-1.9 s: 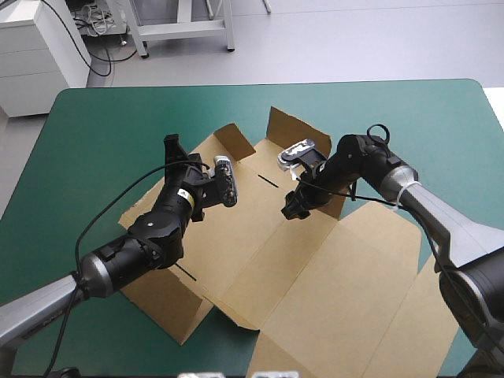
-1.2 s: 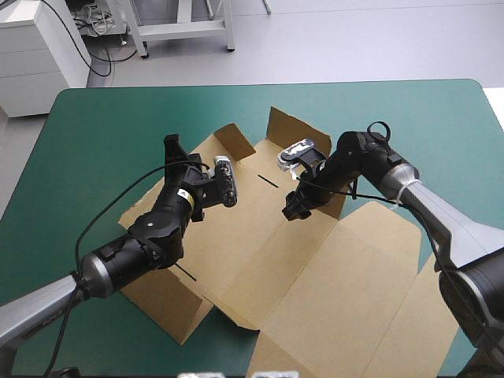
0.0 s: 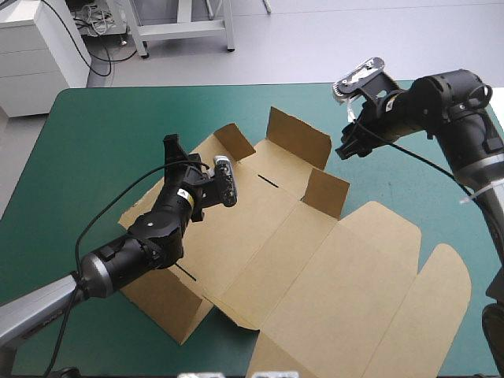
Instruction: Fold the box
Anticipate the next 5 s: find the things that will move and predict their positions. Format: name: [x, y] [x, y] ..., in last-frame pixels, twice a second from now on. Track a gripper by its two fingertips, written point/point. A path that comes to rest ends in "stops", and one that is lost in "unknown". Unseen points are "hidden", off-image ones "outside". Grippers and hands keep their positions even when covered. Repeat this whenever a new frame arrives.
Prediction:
brown cardboard box: [295, 262] [295, 262] [295, 262] [295, 262] [295, 262] [295, 262] [295, 262] [295, 262] [292, 259] [286, 256] [280, 253]
left gripper: [200, 183]/[203, 192] [200, 183]/[203, 192] [200, 183]/[203, 192] [200, 183]/[203, 192] [200, 183]/[203, 192] [202, 180]/[207, 192] [205, 174]/[214, 192] [208, 169]/[221, 192] [197, 165]/[210, 190] [176, 162]/[188, 186] [156, 160]/[165, 183]
right gripper: [337, 150]/[343, 158] [346, 147]/[351, 154] [347, 146]/[352, 154] [336, 152]/[341, 159] [328, 170]/[334, 177] [324, 182]/[330, 189] [321, 188]/[326, 194] [318, 193]/[323, 199] [310, 191]/[315, 196] [300, 183]/[303, 188] [289, 176]/[292, 180]

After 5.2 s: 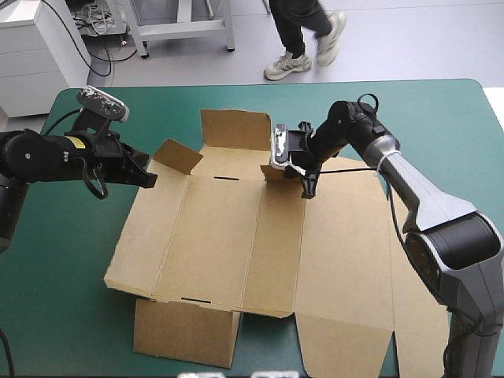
left gripper: [147, 158]/[155, 181] [148, 158]/[155, 182] [148, 158]/[155, 182] [147, 158]/[155, 182] [145, 157]/[153, 183] [146, 166]/[155, 190] [137, 177]/[145, 196] [110, 184]/[115, 199] [83, 192]/[85, 201] [81, 196]/[96, 209] [103, 225]/[121, 240]
right gripper: [284, 172]/[287, 176] [276, 170]/[279, 175] [269, 168]/[272, 173] [292, 154]/[297, 161] [352, 122]/[356, 131] [386, 154]/[389, 163] [400, 182]/[402, 193] [397, 188]/[399, 198] [393, 193]/[395, 203] [392, 191]/[395, 202] [389, 191]/[392, 202]

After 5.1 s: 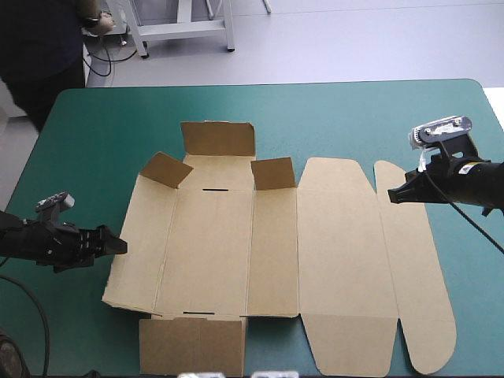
left gripper: [109, 232]/[127, 247] [118, 235]/[129, 251] [128, 237]/[132, 254] [135, 237]/[136, 255] [137, 234]/[140, 251] [135, 230]/[141, 246] [131, 225]/[141, 239] [125, 221]/[136, 233] [118, 216]/[128, 229] [111, 212]/[119, 224] [128, 223]/[140, 238]

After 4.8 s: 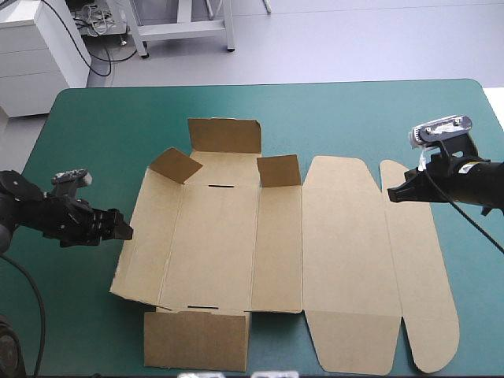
brown cardboard box: [283, 249] [283, 249] [284, 249] [284, 249] [282, 242] [271, 232] [267, 227] [282, 225] [287, 237] [276, 258] [277, 255]
left gripper: [123, 217]/[132, 233] [138, 235]/[155, 250] [141, 234]/[158, 249] [144, 239]/[153, 255] [153, 227]/[156, 234] [163, 192]/[165, 197] [186, 170]/[188, 176] [214, 162]/[216, 170] [227, 158]/[228, 166] [224, 178]/[225, 186] [230, 172]/[231, 180]
right gripper: [388, 190]/[391, 202] [388, 190]/[391, 202] [388, 190]/[391, 202] [388, 188]/[391, 200] [390, 187]/[393, 200] [392, 188]/[395, 201] [393, 191]/[396, 203] [398, 196]/[401, 210] stops

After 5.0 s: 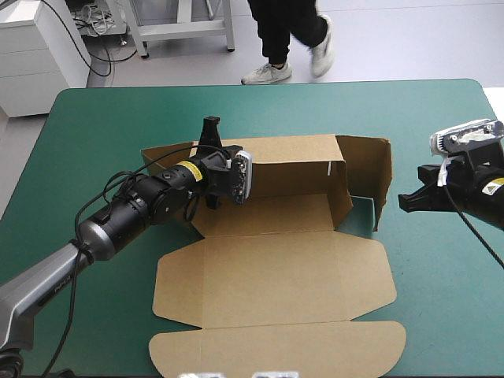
right gripper: [398, 196]/[402, 209] [398, 195]/[402, 208] [397, 156]/[399, 169] [394, 110]/[396, 121] [386, 87]/[387, 98] [367, 100]/[370, 111] [349, 112]/[353, 124] [347, 120]/[352, 132] [348, 143]/[354, 154] [349, 167]/[354, 177] [346, 184]/[351, 195]

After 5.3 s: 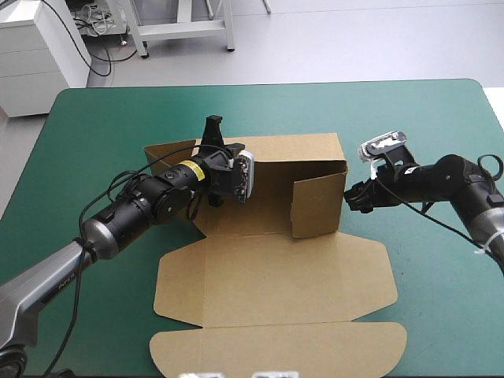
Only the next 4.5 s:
brown cardboard box: [272, 258] [272, 258] [272, 258] [275, 257] [291, 243] [301, 234] stops
left gripper: [232, 172]/[233, 180] [232, 172]/[233, 180] [232, 170]/[232, 180] [245, 148]/[240, 180] [277, 152]/[276, 185] [289, 157]/[290, 193] [256, 162]/[257, 198] [197, 162]/[204, 192] [138, 163]/[152, 187] [112, 183]/[134, 210]
right gripper: [344, 195]/[350, 206] [327, 195]/[334, 206] [322, 180]/[321, 201] [328, 178]/[321, 197] [332, 171]/[329, 182] [335, 167]/[334, 173] stops

